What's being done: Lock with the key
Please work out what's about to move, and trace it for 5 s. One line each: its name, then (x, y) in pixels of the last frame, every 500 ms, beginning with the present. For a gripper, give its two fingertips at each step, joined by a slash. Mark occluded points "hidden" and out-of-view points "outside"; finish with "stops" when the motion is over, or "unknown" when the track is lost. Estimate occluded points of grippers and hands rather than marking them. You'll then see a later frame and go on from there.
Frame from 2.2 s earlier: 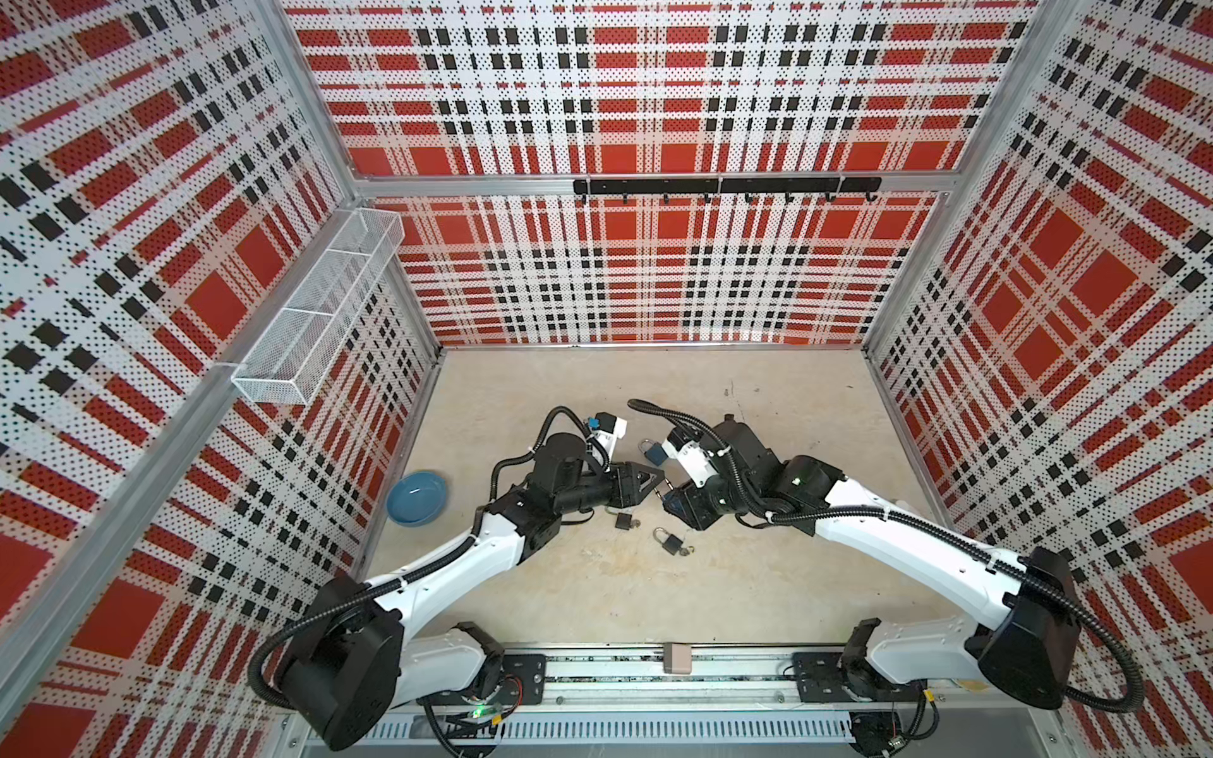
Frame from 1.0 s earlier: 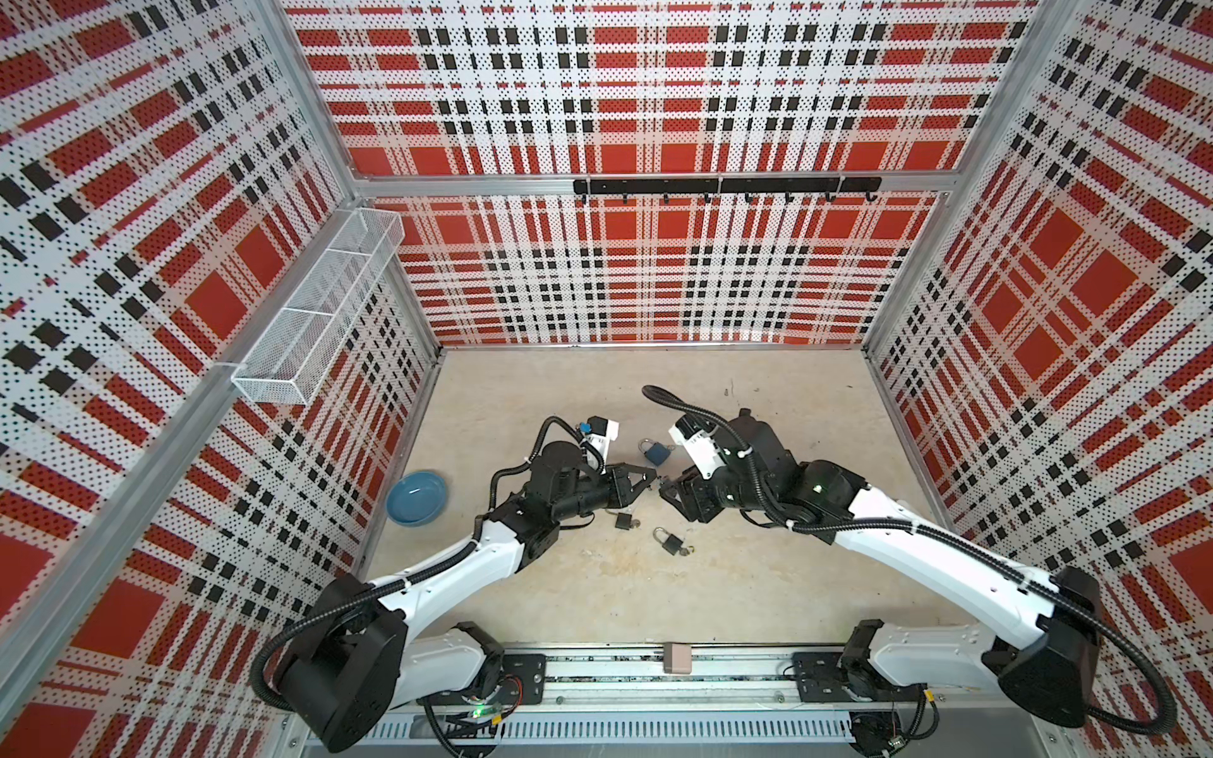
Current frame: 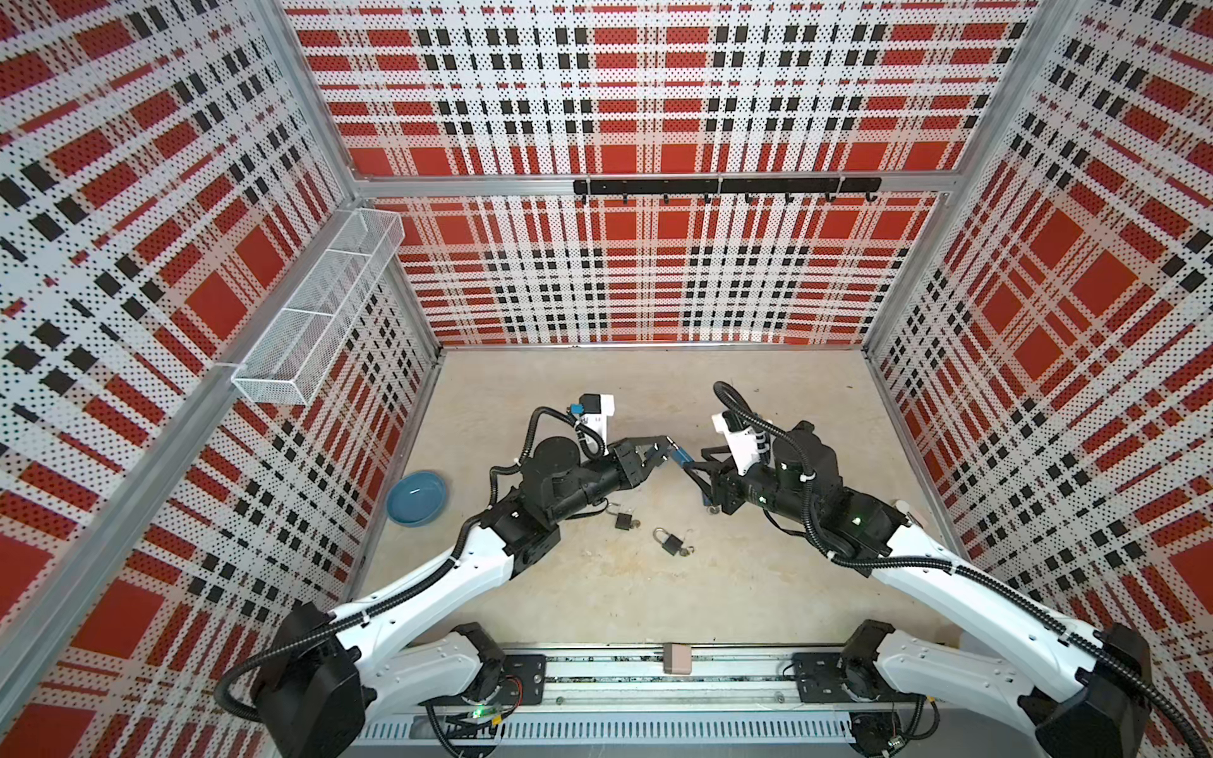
blue padlock: (679, 455) (680, 449) (679, 447) (679, 447) (682, 434) (682, 459) (671, 473) (669, 482) stops
small silver key: (690, 470) hidden hidden hidden hidden hidden hidden (688, 499) stops
robot's left gripper: (666, 441)/(667, 440) (667, 436)/(668, 435) (667, 435)/(668, 435) (667, 436)/(668, 435) (654, 429)/(666, 427) (628, 431)/(641, 431) (641, 449)/(649, 451) (640, 460)/(647, 462) stops
robot's right gripper: (684, 467)/(699, 455) (676, 463)/(685, 455) (675, 457)/(682, 451) (675, 459)/(679, 455) (681, 450)/(685, 447) (683, 474)/(686, 471) (676, 486)/(678, 483) (674, 492)/(676, 490) stops

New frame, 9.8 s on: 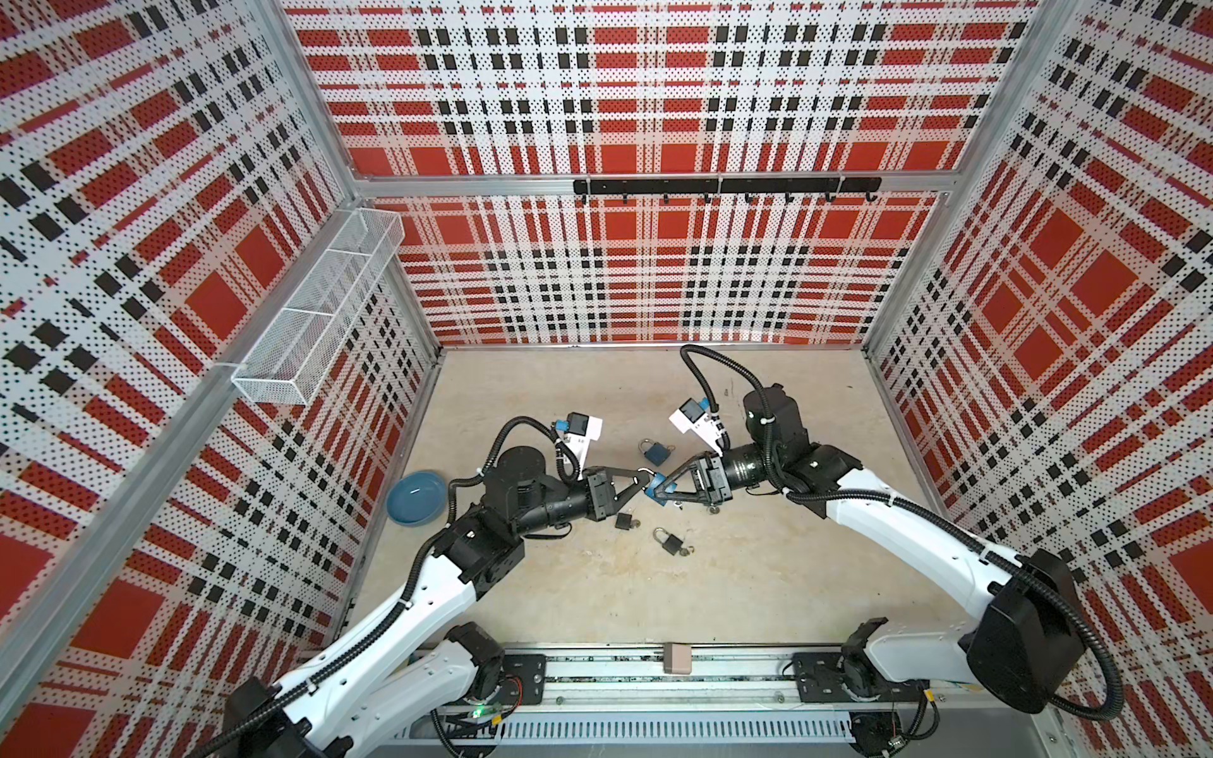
blue padlock: (656, 485) (644, 477) (637, 471) (639, 467) (626, 454) (605, 442) (600, 456) stops
small silver key: (677, 502) (664, 490) (656, 481) (658, 477) (653, 473) (655, 476) (667, 479) (671, 476) hidden hidden (637, 449)
robot's left gripper: (647, 479)/(649, 479) (642, 478)/(643, 478) (624, 463)/(625, 463) (626, 460)/(627, 460) (619, 450)/(620, 450) (581, 425)/(582, 424) (596, 461)/(597, 460) (592, 458)/(594, 458) (601, 452)/(603, 451) stops
robot's right gripper: (657, 492)/(657, 491) (654, 487)/(656, 484) (662, 483)/(663, 478) (658, 479)/(659, 478) (656, 474)/(656, 474) (664, 484)/(664, 484) (679, 485)/(679, 485) (670, 476)/(670, 476) (657, 463)/(657, 463) (651, 461)/(651, 461) (645, 457)/(645, 456)

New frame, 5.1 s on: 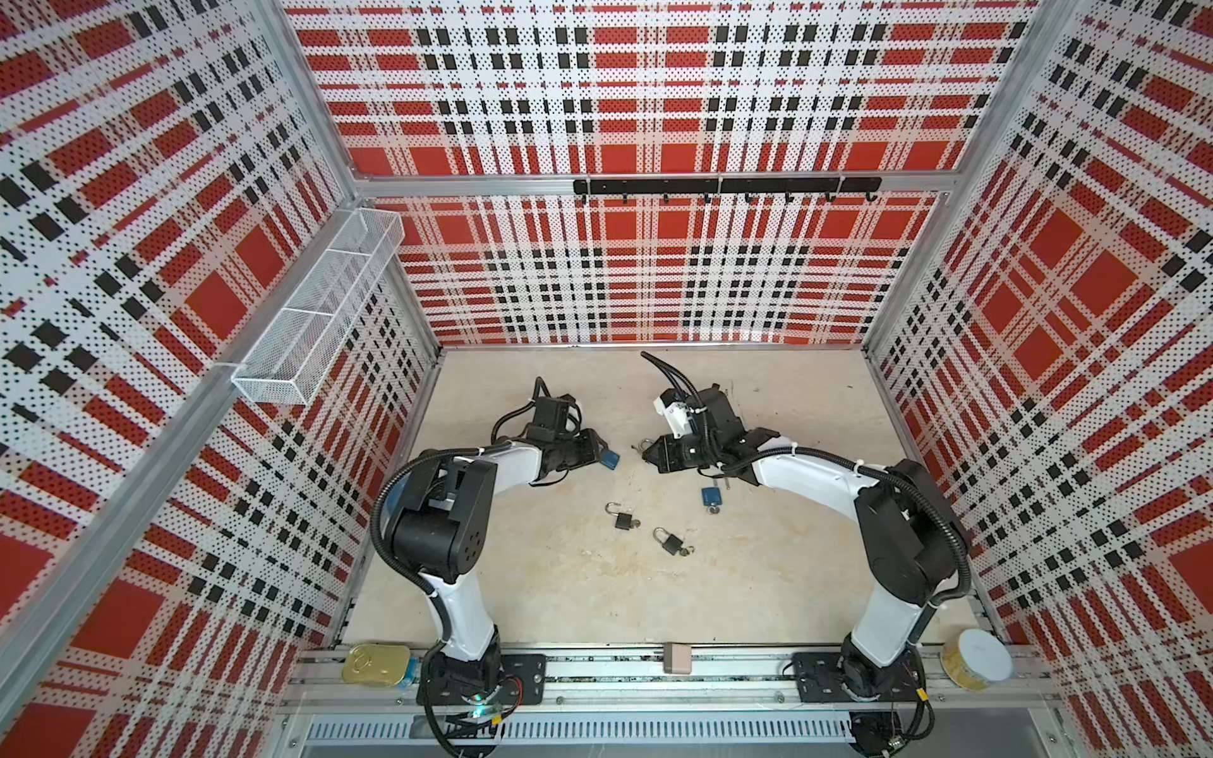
robot's left gripper: (594, 451)/(606, 447) (574, 434)/(589, 429) (546, 449)/(565, 441) (537, 459)/(557, 450) (535, 460)/(555, 451) (535, 462)/(555, 452) (532, 460)/(552, 451) (594, 464)/(618, 463) (614, 462)/(638, 461) (614, 461)/(638, 461) (588, 454)/(611, 450)
robot's right gripper: (643, 455)/(643, 455) (632, 439)/(632, 439) (625, 450)/(626, 450) (615, 450)/(615, 450) (614, 451)/(616, 451) (613, 452)/(618, 450) (621, 448)/(629, 446) (688, 474)/(699, 470) (734, 509)/(754, 506) (725, 512)/(745, 509) (706, 494)/(725, 493)

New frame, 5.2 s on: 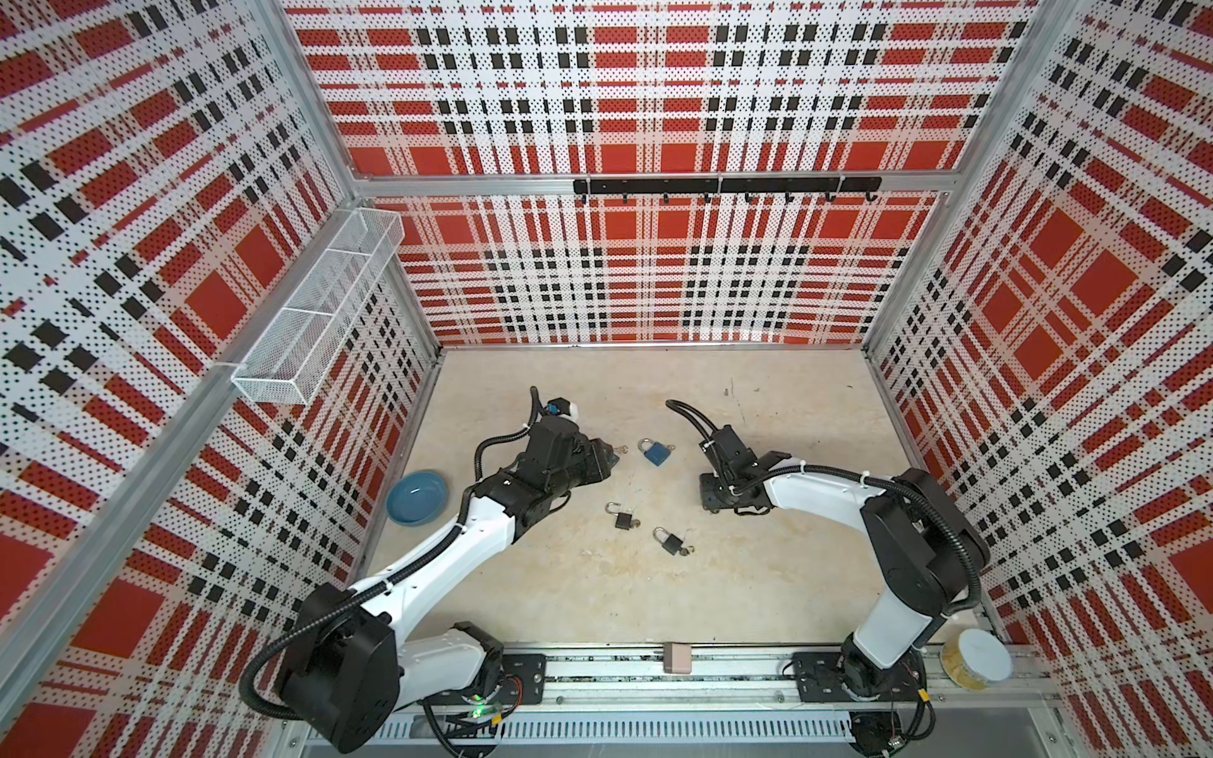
robot's left gripper: (587, 455)/(610, 450) (583, 459)/(605, 453) (580, 460)/(602, 455) (587, 462)/(606, 458) (623, 471)/(640, 470) (643, 475)/(658, 474) (653, 477)/(666, 475) (661, 472)/(666, 472) (661, 465)/(662, 465) (652, 436)/(653, 435) (660, 422)/(661, 421)
robot's right gripper: (705, 494)/(724, 493) (703, 494)/(722, 493) (705, 493)/(720, 492) (691, 486)/(706, 482) (663, 504)/(675, 496) (656, 504)/(668, 495) (653, 502)/(665, 493) (652, 502)/(664, 493) (648, 499)/(664, 487) (683, 469)/(698, 458) (676, 458)/(686, 447)

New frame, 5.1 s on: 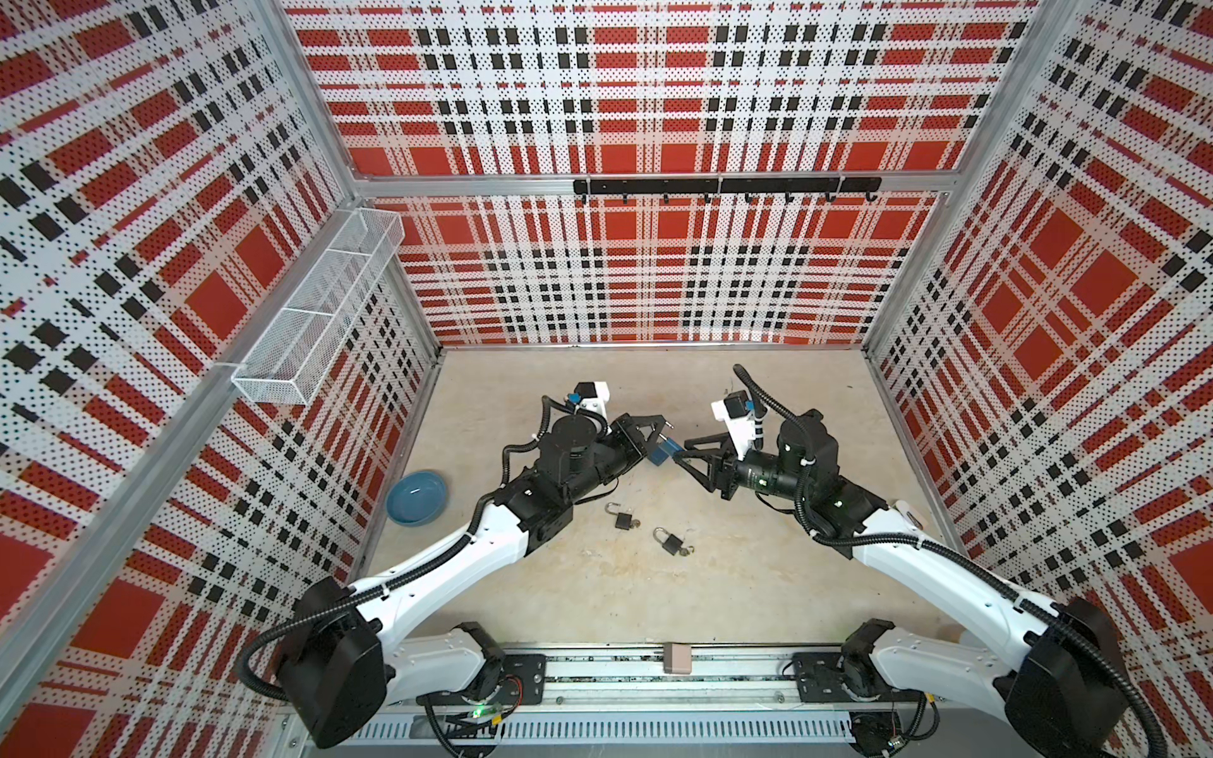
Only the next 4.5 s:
blue padlock: (669, 442) (671, 442) (673, 440) (673, 438) (674, 438) (667, 456) (664, 463) stops
robot's left gripper: (661, 420)/(662, 419) (665, 420)/(666, 419) (667, 418)/(668, 417) (667, 417)/(668, 416) (661, 417)/(668, 407) (621, 412)/(638, 410) (644, 431)/(655, 434) (643, 443)/(651, 445) stops
robot's right gripper: (675, 456)/(684, 446) (673, 455)/(680, 447) (673, 452)/(680, 444) (672, 452)/(677, 446) (674, 451)/(676, 448) (672, 469)/(674, 467) (670, 476)/(671, 474) stops

